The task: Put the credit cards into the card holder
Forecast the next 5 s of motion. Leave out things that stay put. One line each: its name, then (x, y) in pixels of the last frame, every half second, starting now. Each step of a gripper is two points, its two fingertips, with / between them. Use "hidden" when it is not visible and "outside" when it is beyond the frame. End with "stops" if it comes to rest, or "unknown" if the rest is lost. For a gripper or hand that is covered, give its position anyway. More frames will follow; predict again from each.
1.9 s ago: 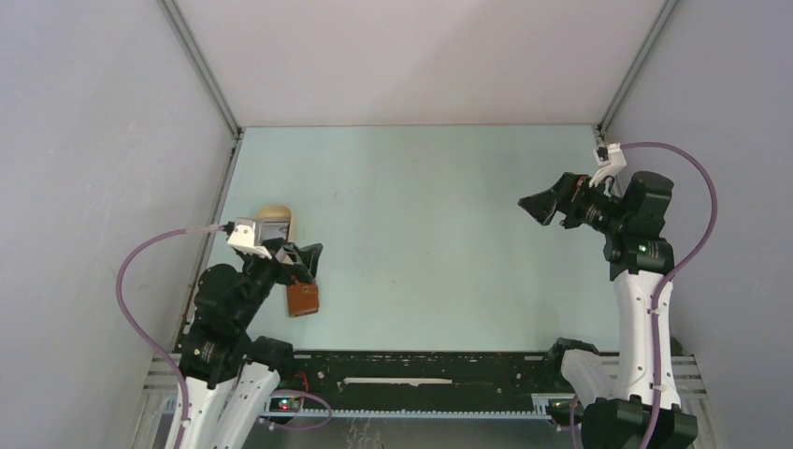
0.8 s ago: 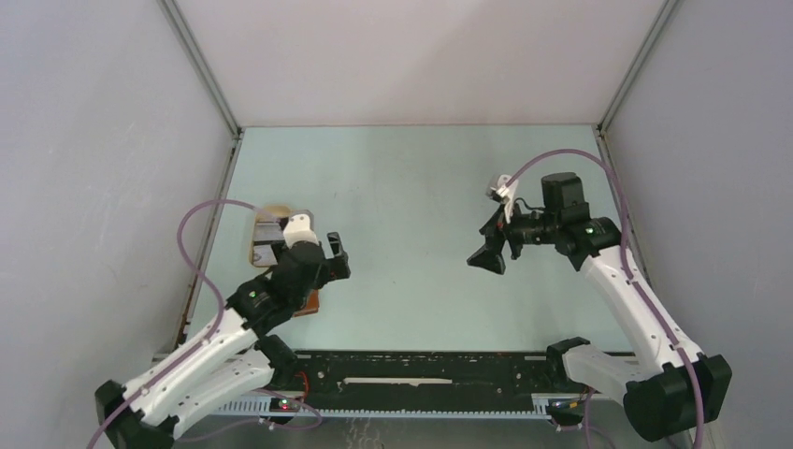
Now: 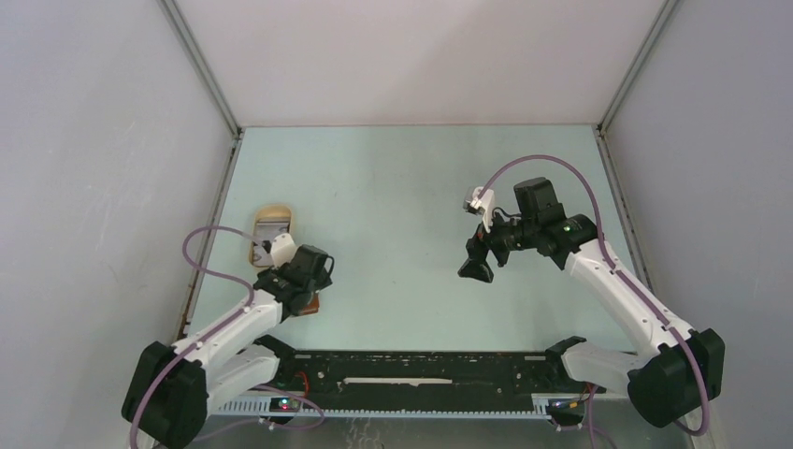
brown leather card holder: (302, 295) (304, 294) (341, 285) (401, 274) (430, 268) stops
robot's left gripper: (285, 293)/(315, 277) (288, 297)/(315, 281) (330, 285)/(354, 274) (411, 263)/(438, 258) (410, 247)/(441, 247) (370, 251)/(398, 255) (374, 262)/(396, 265) (386, 266)/(401, 267) (393, 273)/(404, 273) (399, 277)/(406, 278) (400, 278)/(415, 282)
robot's right gripper: (459, 272)/(470, 244) (459, 272)/(469, 244) (457, 275)/(466, 247) (456, 274)/(465, 251) (464, 269)/(473, 246) (441, 283)/(445, 256) (430, 268)/(436, 255) (432, 271)/(437, 259) (433, 267)/(435, 263) (436, 267)/(436, 267) (441, 270)/(441, 270)

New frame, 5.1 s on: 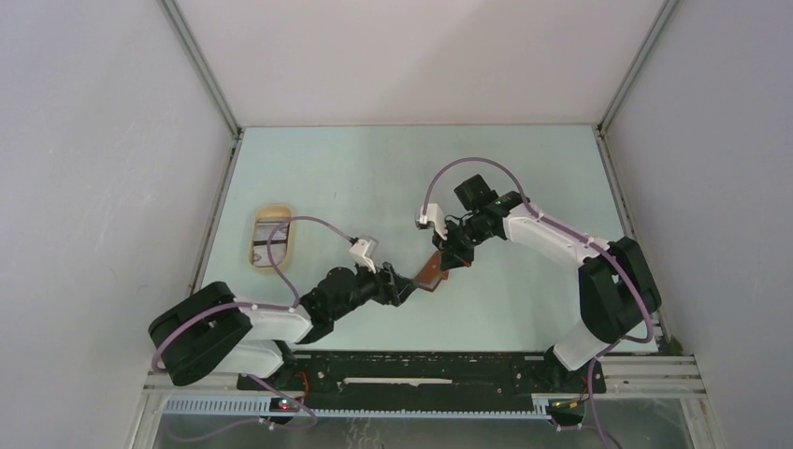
brown leather card holder: (434, 269) (434, 269) (434, 270) (437, 275) (440, 281) (442, 286) stops
robot's left gripper: (400, 275)/(417, 282) (410, 266)/(431, 283) (417, 268)/(431, 278) (424, 270)/(424, 270) (421, 278)/(421, 278) (421, 282)/(421, 282) (420, 283)/(420, 283) (419, 284)/(419, 284) (413, 286)/(413, 286) stops
robot's right gripper: (440, 269)/(440, 269) (439, 269)/(439, 269) (440, 268)/(440, 268) (452, 278)/(452, 278) (474, 291)/(472, 279) (458, 299)/(453, 280) (451, 298)/(450, 285) (445, 290)/(444, 277) (436, 288)/(437, 271) (454, 282)/(454, 267) (455, 289)/(455, 275)

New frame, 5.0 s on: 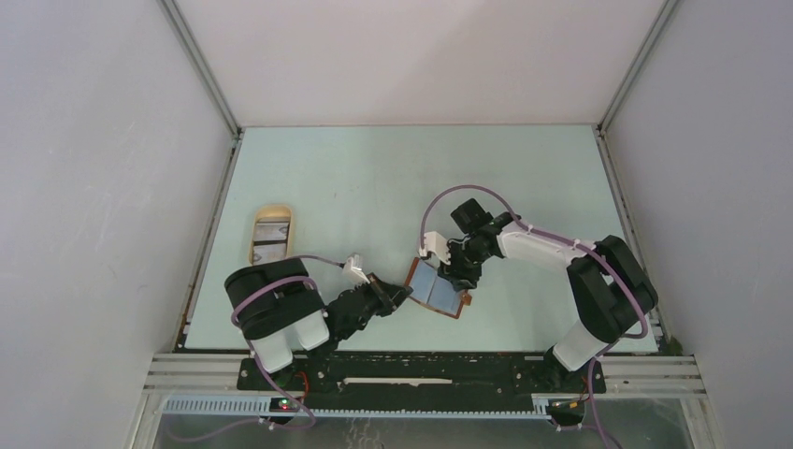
robot's left gripper: (411, 288)/(411, 288) (411, 288)/(411, 288) (409, 289)/(413, 287) (394, 287)/(403, 285) (393, 291)/(405, 293) (395, 296)/(409, 300) (398, 288)/(411, 293) (405, 293)/(414, 296) (417, 291)/(422, 293) (408, 292)/(415, 294) (409, 294)/(416, 295)
robot's right gripper: (455, 289)/(455, 275) (445, 285)/(447, 272) (435, 280)/(438, 269) (431, 276)/(434, 265) (426, 277)/(429, 267) (419, 280)/(423, 271) (411, 283)/(414, 276) (400, 291)/(404, 286) (406, 279)/(409, 274) (438, 281)/(439, 269) (442, 285)/(440, 271)

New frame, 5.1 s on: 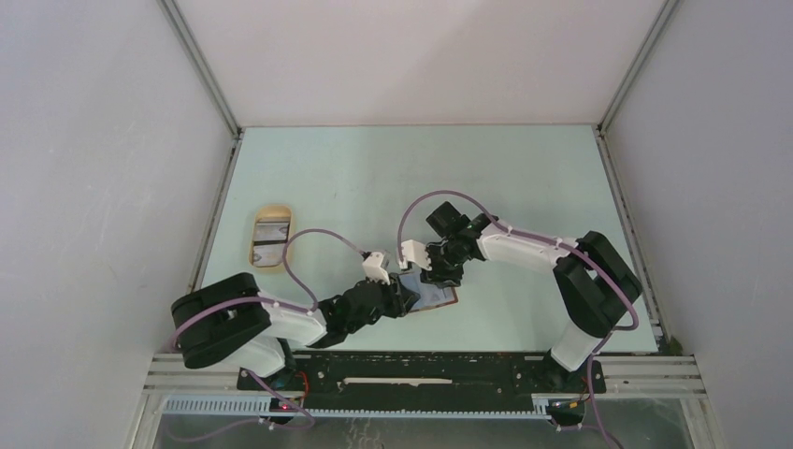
robot's right gripper: (439, 287)/(437, 273) (433, 287)/(432, 273) (427, 284)/(427, 276) (418, 287)/(418, 283) (418, 288)/(418, 285) (424, 279)/(425, 272) (426, 280)/(429, 270) (422, 279)/(424, 273) (417, 282)/(418, 280) (420, 282)/(421, 279) (430, 270)/(431, 266)

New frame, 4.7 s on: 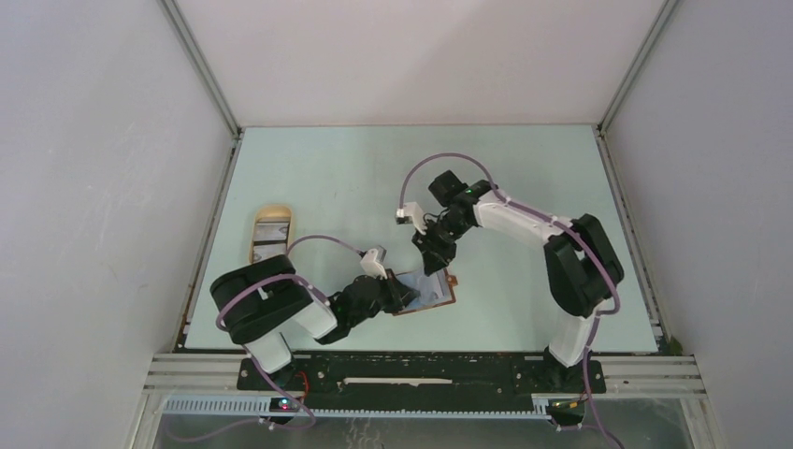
brown leather card holder: (423, 290) (423, 290) (423, 290) (422, 290) (421, 290) (420, 290) (420, 290) (420, 290) (420, 290) (433, 282) (441, 263)
robot's left gripper: (418, 292)/(418, 292) (418, 292)/(418, 292) (419, 292)/(419, 292) (418, 292)/(420, 292) (406, 297)/(412, 296) (382, 281)/(391, 281) (368, 288)/(381, 290) (370, 295)/(390, 297) (383, 296)/(397, 294) (404, 281)/(404, 281) (410, 259)/(414, 258)
robot's right gripper: (427, 273)/(428, 269) (433, 280)/(435, 275) (434, 282)/(438, 274) (427, 282)/(429, 280) (420, 283)/(422, 282) (401, 289)/(405, 287) (394, 292)/(398, 287) (416, 268)/(415, 257) (435, 268)/(435, 243) (439, 263)/(440, 240) (448, 257)/(451, 236)

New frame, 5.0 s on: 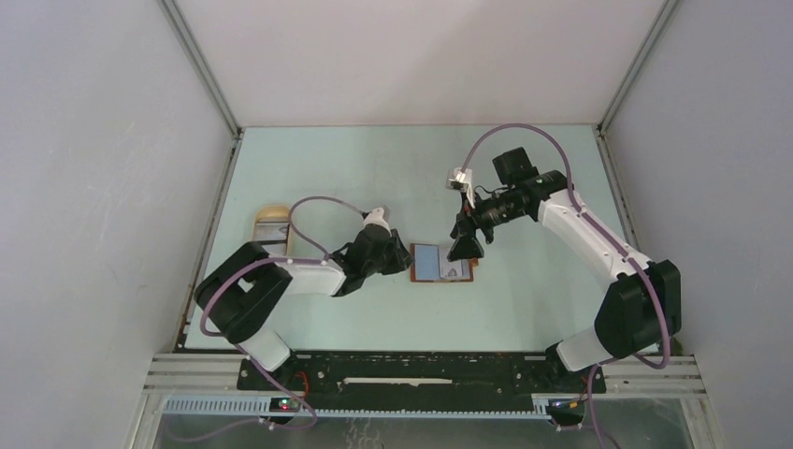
tan oval tray with cards: (271, 238) (271, 238) (271, 238) (271, 238) (271, 238) (271, 238) (271, 238) (271, 238) (284, 238) (308, 238) (331, 238)
robot's left gripper: (406, 259)/(412, 258) (339, 237)/(371, 236) (276, 238)/(293, 216) (270, 249)/(277, 225) (270, 246)/(276, 224) (273, 236)/(277, 220) (271, 236)/(276, 220) (270, 225)/(280, 215) (283, 242)/(291, 237) (294, 240)/(294, 240) (334, 241)/(334, 241)

